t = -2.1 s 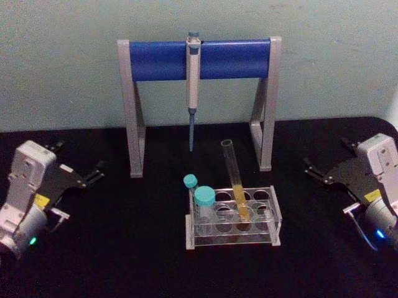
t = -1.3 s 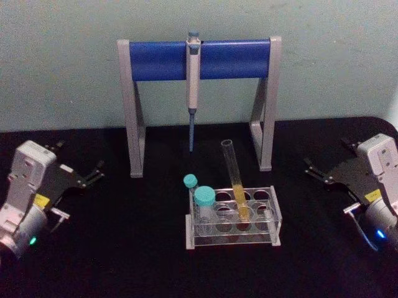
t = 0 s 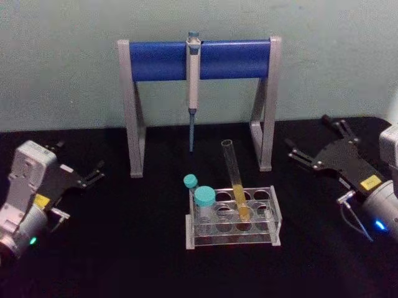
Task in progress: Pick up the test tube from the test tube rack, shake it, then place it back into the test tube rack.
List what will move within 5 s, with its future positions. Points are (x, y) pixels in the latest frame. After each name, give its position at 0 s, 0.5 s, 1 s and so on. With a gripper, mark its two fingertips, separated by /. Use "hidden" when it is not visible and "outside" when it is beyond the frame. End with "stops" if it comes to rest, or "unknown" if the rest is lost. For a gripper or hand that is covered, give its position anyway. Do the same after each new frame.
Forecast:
glass test tube with yellow liquid: (236, 182) (236, 182) (236, 182) (236, 182) (236, 182) (236, 182) (236, 182) (237, 181) (237, 181) (237, 180) (245, 164)
robot's right gripper: (290, 140)/(326, 117) (251, 159)/(282, 130) (229, 166)/(257, 139) (222, 170)/(249, 145) (220, 175)/(246, 149) (218, 175)/(243, 149) (218, 174)/(243, 150) (223, 169)/(237, 154) (228, 165)/(234, 159) (228, 166)/(234, 160) (236, 152)/(242, 146)

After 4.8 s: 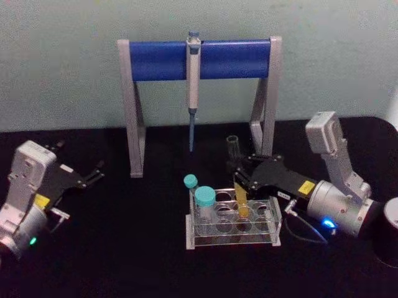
glass test tube with yellow liquid: (238, 177) (254, 145) (273, 122) (258, 131) (257, 149) (276, 152) (276, 133) (259, 131) (266, 125) (272, 119) (250, 127)
robot's right gripper: (231, 161)/(237, 155) (250, 129)/(256, 123) (271, 106)/(279, 101) (259, 109)/(266, 104) (247, 135)/(253, 129) (268, 140)/(275, 132) (267, 115)/(275, 108) (251, 121)/(258, 114) (269, 130)/(275, 123) (275, 104)/(283, 98) (244, 110)/(251, 104)

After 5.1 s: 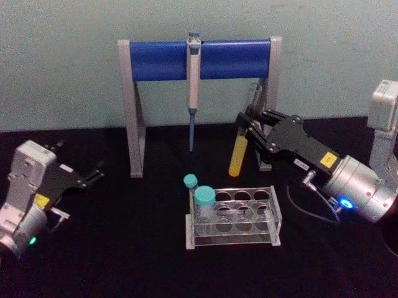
glass test tube with yellow liquid: (244, 130) (269, 148) (263, 148) (256, 148) (258, 151) (256, 147) (249, 155) (245, 162) (242, 168) (239, 175) (238, 179)
robot's right gripper: (243, 115)/(250, 109) (268, 131)/(274, 125) (275, 103)/(284, 97) (246, 116)/(252, 110) (261, 133)/(267, 126) (252, 133)/(258, 126) (244, 141)/(250, 134) (241, 146)/(247, 140) (237, 153)/(243, 147) (233, 161)/(238, 155) (231, 165)/(236, 159)

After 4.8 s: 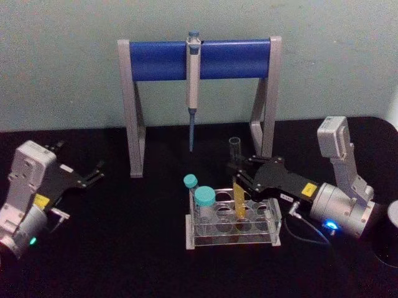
robot's right gripper: (231, 163)/(237, 157) (231, 166)/(237, 160) (232, 166)/(237, 160) (232, 166)/(237, 160) (226, 171)/(241, 155) (222, 176)/(245, 151) (222, 166)/(246, 138) (257, 125)/(290, 107) (278, 155)/(311, 143) (278, 161)/(311, 150) (278, 161)/(311, 149)

